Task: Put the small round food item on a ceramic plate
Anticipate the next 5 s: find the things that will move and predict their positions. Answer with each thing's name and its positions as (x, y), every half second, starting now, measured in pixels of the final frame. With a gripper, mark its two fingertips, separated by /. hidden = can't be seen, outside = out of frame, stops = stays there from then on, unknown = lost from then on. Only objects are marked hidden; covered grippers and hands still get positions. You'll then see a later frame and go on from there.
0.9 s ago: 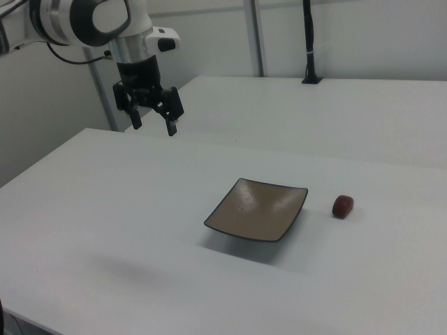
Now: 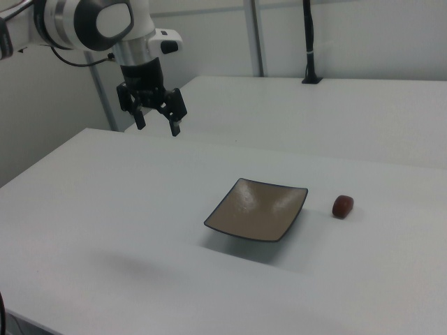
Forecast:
gripper: (176, 135)/(145, 129) (188, 132)/(157, 126) (203, 136)/(172, 129) (211, 145)/(180, 137) (252, 146)/(222, 137) (297, 156)/(268, 146) (339, 170)/(309, 159) (357, 192)/(327, 182) (362, 206)/(332, 197) (360, 214)/(336, 207) (353, 211)/(346, 209)

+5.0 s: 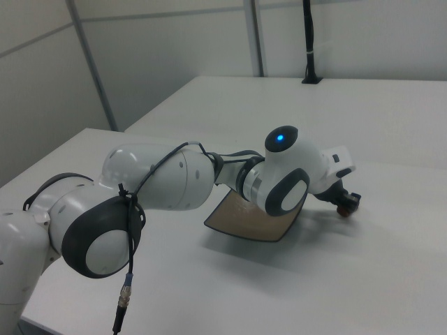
small dark red food item: (346, 206) (323, 188) (300, 169) (282, 169) (272, 190) (262, 211) (261, 215) stops
gripper: (353, 210)/(346, 209) (360, 181)/(353, 179) (325, 158)/(317, 156) (276, 181)/(268, 179) (262, 203)/(254, 202) (268, 217)/(259, 215) (278, 215)/(249, 208) (261, 173)/(229, 168) (201, 140)/(166, 135) (165, 130)/(133, 125) (179, 139)/(147, 134)

